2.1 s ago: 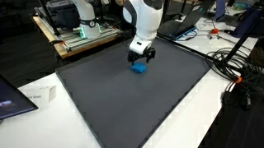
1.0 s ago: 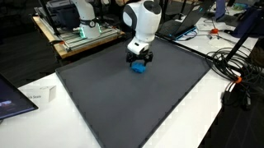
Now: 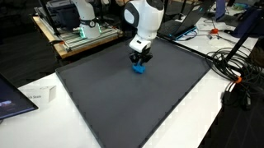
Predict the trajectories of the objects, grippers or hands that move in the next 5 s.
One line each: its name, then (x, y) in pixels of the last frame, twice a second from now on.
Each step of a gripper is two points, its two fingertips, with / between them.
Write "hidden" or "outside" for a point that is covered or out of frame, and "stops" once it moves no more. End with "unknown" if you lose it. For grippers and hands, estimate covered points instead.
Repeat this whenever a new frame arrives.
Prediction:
gripper: (136, 67)/(140, 66) (133, 67)/(142, 67) (137, 67)/(140, 66) (132, 65)/(141, 65) (129, 53)/(142, 54) (137, 46)/(151, 48) (143, 39)/(157, 45) (148, 39)/(162, 46) (151, 42)/(164, 50) (155, 47)/(166, 56) (156, 51)/(167, 60)

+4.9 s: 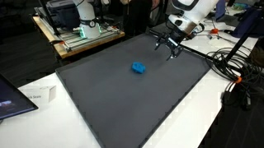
gripper: (156, 50)/(167, 60) (155, 52)/(165, 62) (154, 51)/(163, 61) (152, 49)/(162, 60) (149, 49)/(161, 61) (144, 51)/(159, 61) (138, 53)/(152, 60) (134, 59)/(148, 63) (131, 64)/(146, 65) (130, 67)/(146, 65) (132, 73)/(147, 67)

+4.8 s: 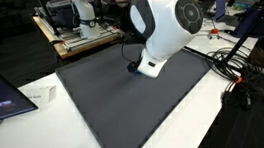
gripper: (132, 71)/(147, 66) (132, 76)/(147, 69) (131, 80)/(146, 72) (131, 80)/(145, 72) (127, 77)/(141, 68) (124, 70)/(136, 61) (121, 64)/(134, 55) (122, 61)/(134, 53) (122, 61)/(136, 53) (123, 60)/(136, 53) (121, 59)/(135, 52)

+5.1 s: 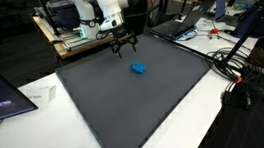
gripper: (122, 58)/(135, 52) (123, 55)/(136, 50) (122, 54)/(135, 50) (123, 55)/(136, 51) (125, 56)/(137, 52) (130, 57)/(141, 53) (133, 59)/(143, 54) (133, 62)/(143, 57) (134, 65)/(143, 59) (133, 66)/(142, 60) (132, 67)/(141, 61)

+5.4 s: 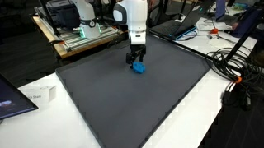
gripper: (132, 68)/(141, 62) (133, 70)/(141, 63) (136, 70)/(141, 65) (139, 69)/(140, 68) (139, 70)/(141, 67) (137, 70)/(143, 64) (135, 64)/(144, 58) (135, 53)/(145, 51) (136, 45)/(147, 46) (141, 40)/(153, 42) (145, 39)/(157, 42)

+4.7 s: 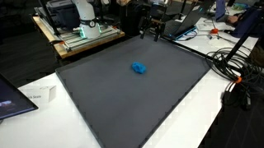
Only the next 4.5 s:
gripper: (143, 39)/(155, 41) (145, 38)/(157, 42) (146, 38)/(157, 44) (151, 40)/(162, 46) (155, 49)/(166, 54) (151, 54)/(162, 58) (150, 52)/(161, 55) (152, 57)/(163, 58) (151, 64)/(162, 61) (148, 70)/(160, 64)

